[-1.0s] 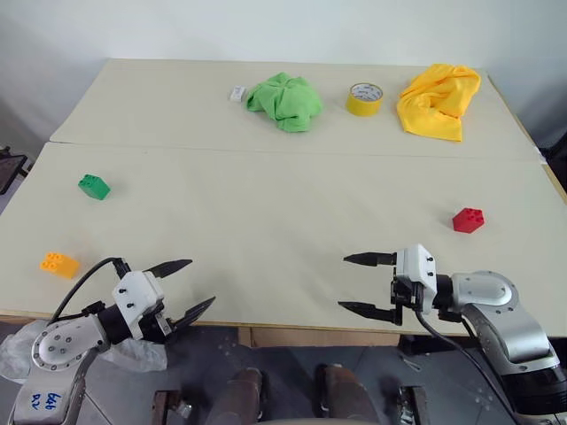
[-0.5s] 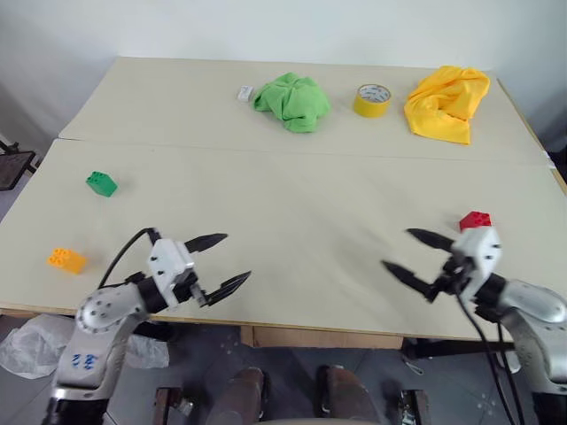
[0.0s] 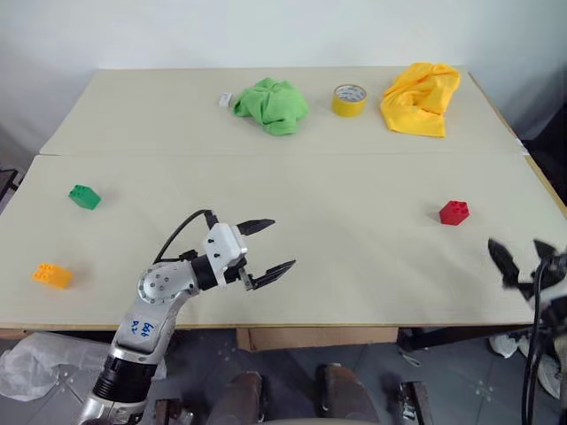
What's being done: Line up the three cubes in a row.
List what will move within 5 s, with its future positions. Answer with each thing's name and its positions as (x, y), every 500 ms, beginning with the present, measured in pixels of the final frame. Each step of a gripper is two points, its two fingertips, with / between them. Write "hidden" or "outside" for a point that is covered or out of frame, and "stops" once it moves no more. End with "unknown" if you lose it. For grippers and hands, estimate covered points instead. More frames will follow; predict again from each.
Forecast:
red toy block: (454, 212) (468, 220) (470, 220) (351, 223) (324, 236) (319, 240) stops
green toy block: (84, 197) (97, 190) (98, 189) (85, 195) (85, 195) (86, 193) (90, 191) (83, 193) (81, 196) (81, 196) (155, 213)
orange toy block: (52, 275) (63, 267) (65, 267) (52, 274) (52, 274) (54, 273) (56, 270) (51, 274) (47, 276) (49, 276) (51, 274)
left gripper: (276, 221)/(296, 260) (281, 235)/(302, 273) (280, 233)/(301, 271) (264, 242)/(285, 279) (264, 240)/(287, 276) (163, 265)/(201, 282) (46, 308)/(94, 302) (0, 216)/(55, 207) (64, 184)/(86, 181) (78, 188)/(108, 194) (153, 204)/(172, 216)
right gripper: (534, 239)/(489, 239) (475, 211)/(449, 207) (466, 214)/(449, 220) (347, 213)/(338, 235) (320, 224)/(315, 251) (312, 203)/(311, 243) (297, 211)/(296, 257) (293, 213)/(289, 260) (305, 203)/(294, 247) (321, 198)/(305, 240) (343, 202)/(326, 243)

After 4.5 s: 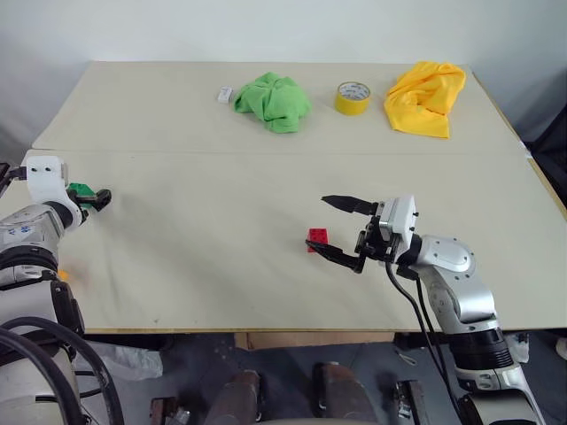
green toy block: (81, 196) (155, 213) (228, 230) (272, 238) (284, 238) (278, 240) (281, 241) (285, 241) (284, 241) (285, 242) (278, 242)
orange toy block: (49, 276) (51, 274) (54, 272) (57, 269) (59, 268) hidden (50, 273) (56, 268) (72, 263) (159, 231) (244, 243)
left gripper: (78, 188)/(108, 194) (153, 204)/(172, 216) (229, 221)/(236, 239) (273, 226)/(275, 251) (285, 219)/(283, 254) (149, 214)/(177, 240) (2, 252)/(55, 258) (0, 285)/(45, 282) (45, 264)/(77, 264) (158, 216)/(173, 234) (249, 232)/(252, 251)
right gripper: (321, 198)/(305, 240) (343, 202)/(326, 243) (365, 206)/(348, 245) (373, 219)/(355, 259) (372, 227)/(354, 265) (333, 220)/(322, 264) (302, 213)/(297, 264) (295, 215)/(295, 272) (302, 219)/(298, 272) (321, 219)/(313, 268) (348, 229)/(336, 273)

